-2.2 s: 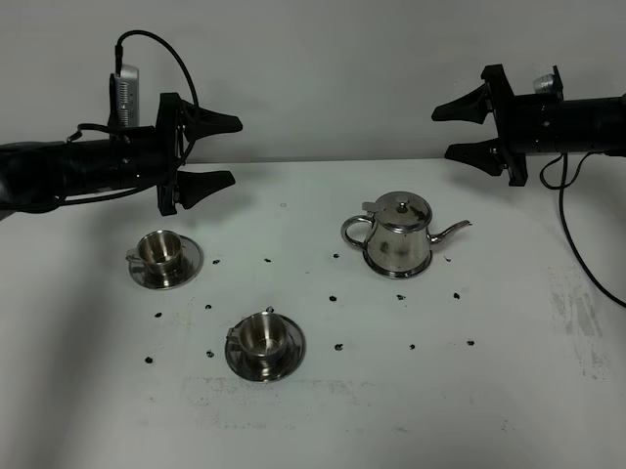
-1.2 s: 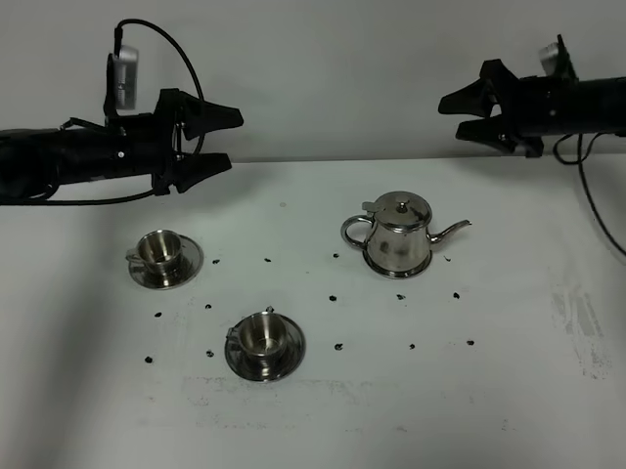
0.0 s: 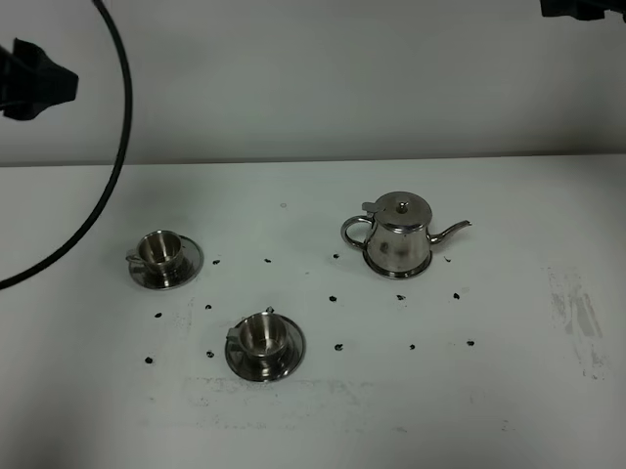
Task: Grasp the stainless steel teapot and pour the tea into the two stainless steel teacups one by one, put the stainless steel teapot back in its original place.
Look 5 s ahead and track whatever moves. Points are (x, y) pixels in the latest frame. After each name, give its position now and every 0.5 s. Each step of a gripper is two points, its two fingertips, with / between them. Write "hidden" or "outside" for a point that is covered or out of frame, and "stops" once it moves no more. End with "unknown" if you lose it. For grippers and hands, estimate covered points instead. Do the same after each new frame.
right gripper: outside outside (424, 92)/(426, 105) (339, 146)/(342, 156) (320, 145)/(322, 152) (321, 161)/(324, 168) (326, 193)/(330, 200) (332, 220)/(336, 227) (337, 234)/(341, 242) (321, 183)/(324, 191) (287, 61)/(290, 70)

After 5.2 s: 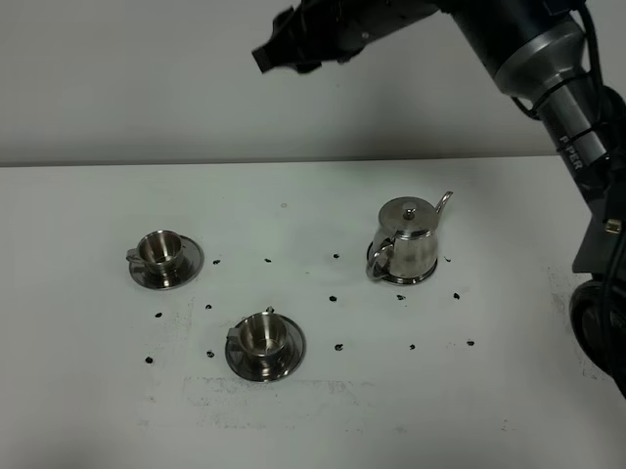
right gripper: (277, 22)/(279, 31) (296, 48)/(298, 56) (300, 123)/(303, 131) (298, 217)/(301, 225) (315, 247)/(318, 255) (345, 254)/(347, 262) (377, 271)/(375, 277) (393, 278)/(390, 283) (392, 253)/(387, 258) (439, 204)/(428, 207) (437, 225)/(411, 232)

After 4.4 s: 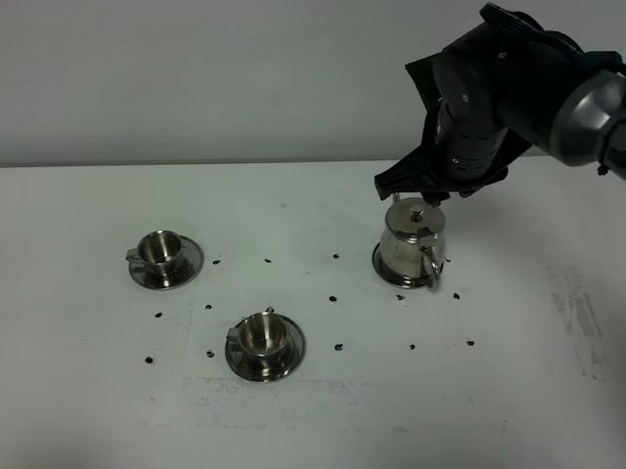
stainless steel teapot: (412, 240) (412, 240) (412, 240) (412, 240) (412, 240) (411, 239) (409, 237) (409, 232) (403, 216) (385, 228) (367, 255)
right gripper: (439, 201)/(430, 203) (435, 224)/(410, 230) (452, 232)/(415, 242) (451, 246)/(414, 256) (450, 254)/(415, 264) (443, 260)/(422, 268) (434, 263)/(426, 268) (432, 259)/(426, 262) (427, 247)/(421, 250) (412, 258)/(406, 263) (399, 277)/(394, 282)

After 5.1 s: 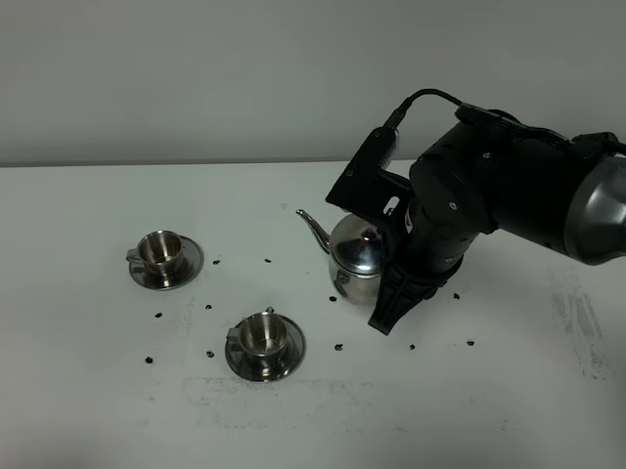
stainless steel teapot: (363, 258) (356, 281) (350, 280) (345, 279) (344, 285) (340, 289) (336, 289) (332, 290) (331, 288) (329, 287) (325, 286)
right gripper: (396, 278)/(392, 283) (393, 291)/(391, 297) (387, 284)/(386, 290) (381, 276)/(380, 283) (379, 275)/(380, 282) (374, 273)/(375, 280) (370, 271)/(371, 278) (365, 270)/(367, 277) (364, 268)/(366, 275) (363, 266)/(365, 273) (357, 265)/(359, 272)

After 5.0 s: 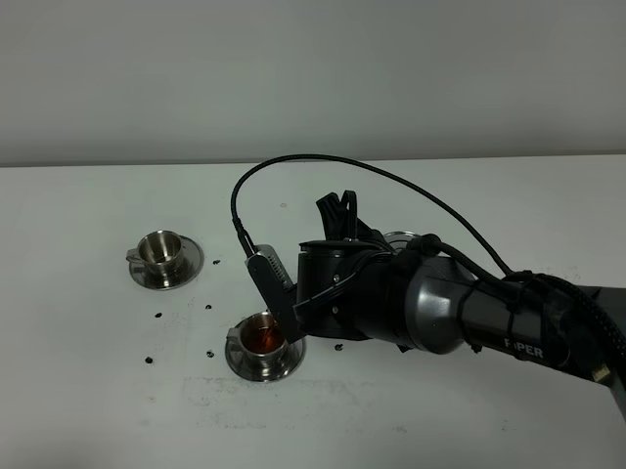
stainless steel teapot: (325, 286) (324, 286) (324, 286) (324, 286) (319, 286) (306, 285) (287, 347) (296, 388) (294, 389) (280, 293) (261, 258)
right gripper: (357, 265)/(359, 272) (356, 264)/(358, 271) (356, 264)/(358, 271) (356, 264)/(358, 271) (353, 268)/(355, 274) (347, 279)/(347, 286) (332, 352)/(330, 359) (338, 396)/(336, 403) (336, 398)/(335, 405) (323, 299)/(321, 306) (300, 261)/(299, 268)

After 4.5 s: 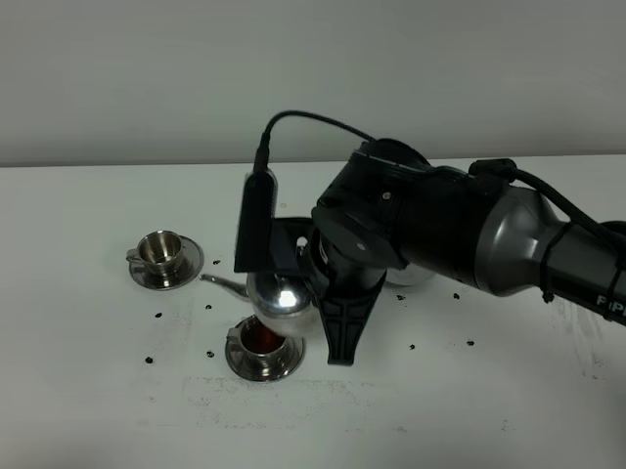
stainless steel teapot: (281, 294) (261, 259) (242, 224) (233, 201) (236, 200) (237, 205) (237, 214) (232, 214) (225, 211) (220, 208) (216, 206)
right gripper: (324, 301)/(322, 308) (301, 263)/(300, 269) (279, 225)/(278, 231) (267, 199)/(267, 205) (268, 194)/(269, 200) (267, 194)/(269, 200) (264, 196)/(266, 202) (257, 193)/(259, 199) (250, 189)/(252, 195) (244, 186)/(246, 192) (239, 183)/(242, 189)

